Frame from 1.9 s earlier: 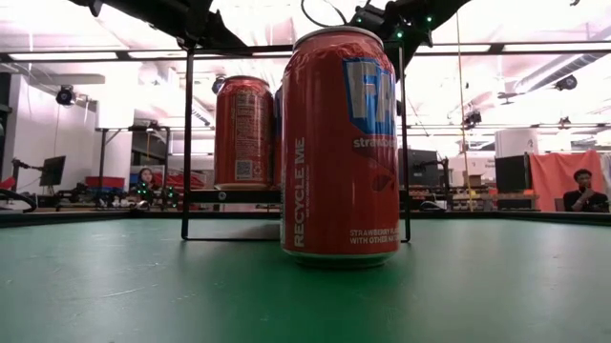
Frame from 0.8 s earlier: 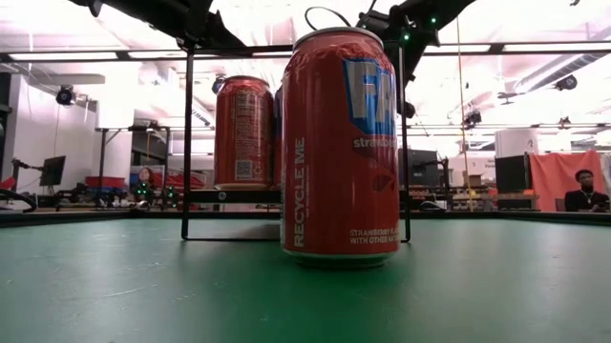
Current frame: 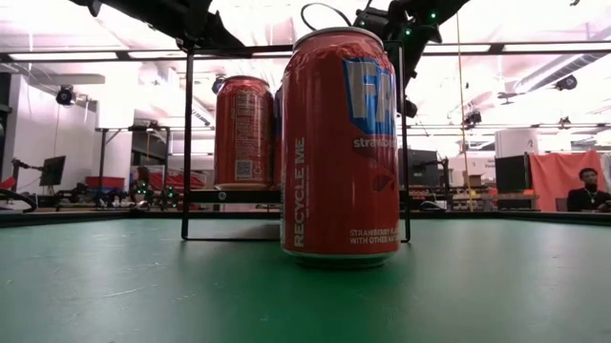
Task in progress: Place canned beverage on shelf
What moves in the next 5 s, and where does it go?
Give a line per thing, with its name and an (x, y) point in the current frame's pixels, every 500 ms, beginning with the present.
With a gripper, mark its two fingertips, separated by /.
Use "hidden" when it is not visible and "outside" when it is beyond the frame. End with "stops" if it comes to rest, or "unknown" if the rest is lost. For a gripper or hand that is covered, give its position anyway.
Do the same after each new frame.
left gripper: (246, 48)/(244, 54) (248, 56)/(246, 62) (249, 57)/(246, 62) (249, 57)/(246, 63) (249, 57)/(246, 63) (249, 57)/(246, 63) (249, 58)/(246, 64) (249, 58)/(246, 64) (249, 56)/(246, 62) (246, 45)/(242, 51) (227, 35)/(222, 42)
right gripper: (339, 103)/(350, 117) (333, 97)/(345, 111) (332, 96)/(343, 110) (330, 95)/(341, 110) (329, 95)/(341, 110) (329, 95)/(341, 109) (332, 97)/(343, 111) (329, 97)/(341, 111) (330, 95)/(342, 109) (334, 83)/(345, 94) (335, 71)/(346, 81)

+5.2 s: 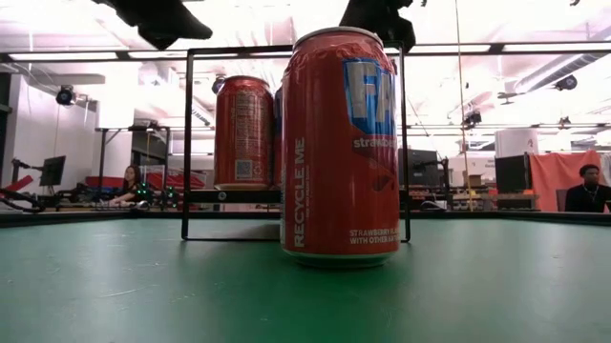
left gripper: (212, 32)/(207, 39) (190, 38)/(185, 45) (185, 42)/(179, 49) (184, 43)/(178, 50) (183, 44)/(178, 50) (181, 25)/(176, 32) outside outside outside outside outside
right gripper: (334, 67)/(346, 76) (333, 82)/(344, 90) (332, 91)/(344, 99) (330, 94)/(342, 101) (325, 100)/(335, 107) (339, 74)/(350, 82) outside outside outside outside (336, 21)/(327, 18)

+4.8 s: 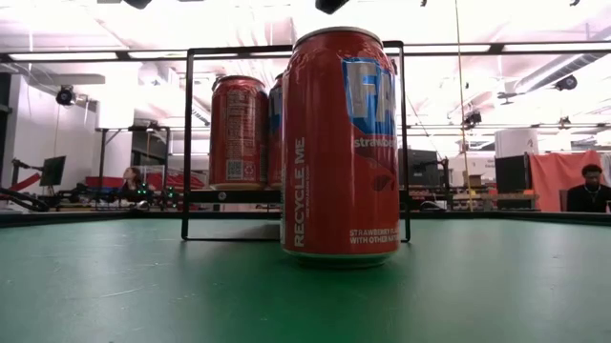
red strawberry Fanta can: (341, 149) (341, 149) (341, 149) (340, 149) (347, 10) (398, 0) (393, 0) (394, 0) hidden hidden hidden
right gripper: (329, 11)/(321, 7) (341, 41)/(332, 46) (339, 73)/(330, 94) (337, 106)/(330, 123) outside outside outside outside outside outside outside

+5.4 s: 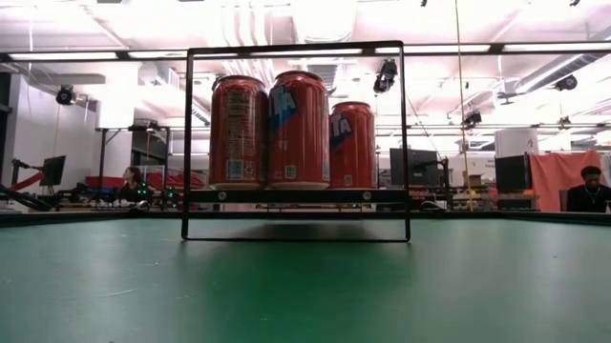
red strawberry Fanta can: hidden hidden hidden hidden hidden hidden hidden hidden (433, 36) (415, 65) (398, 94)

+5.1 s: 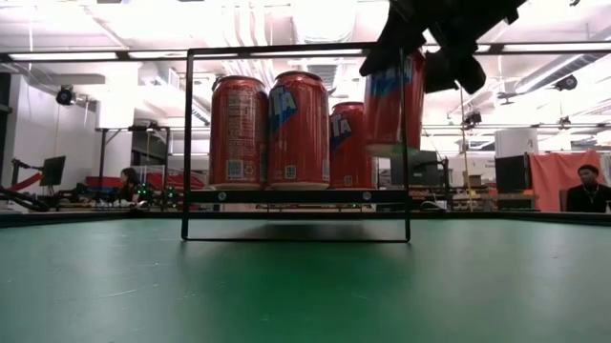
red strawberry Fanta can: (394, 100) (388, 104) (381, 108) (376, 111) (378, 115) (384, 111) (393, 96) (387, 116) (383, 130) stops
right gripper: (362, 73)/(374, 90) (356, 77)/(368, 93) (350, 80)/(363, 96) (345, 83)/(358, 99) (346, 86)/(360, 101) (352, 82)/(366, 98) (363, 67)/(374, 84) (356, 87)/(368, 102) (351, 97)/(364, 112) stops

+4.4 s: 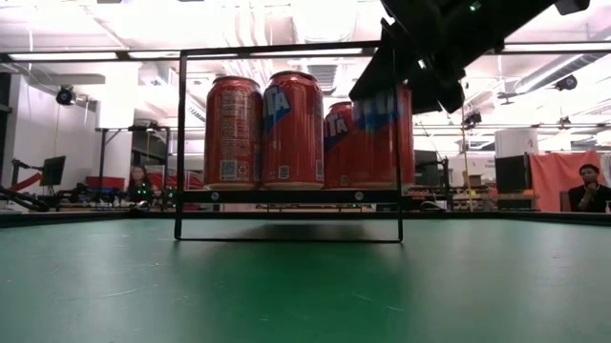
red strawberry Fanta can: (382, 134) (383, 134) (384, 134) (415, 50) hidden hidden hidden hidden hidden hidden hidden

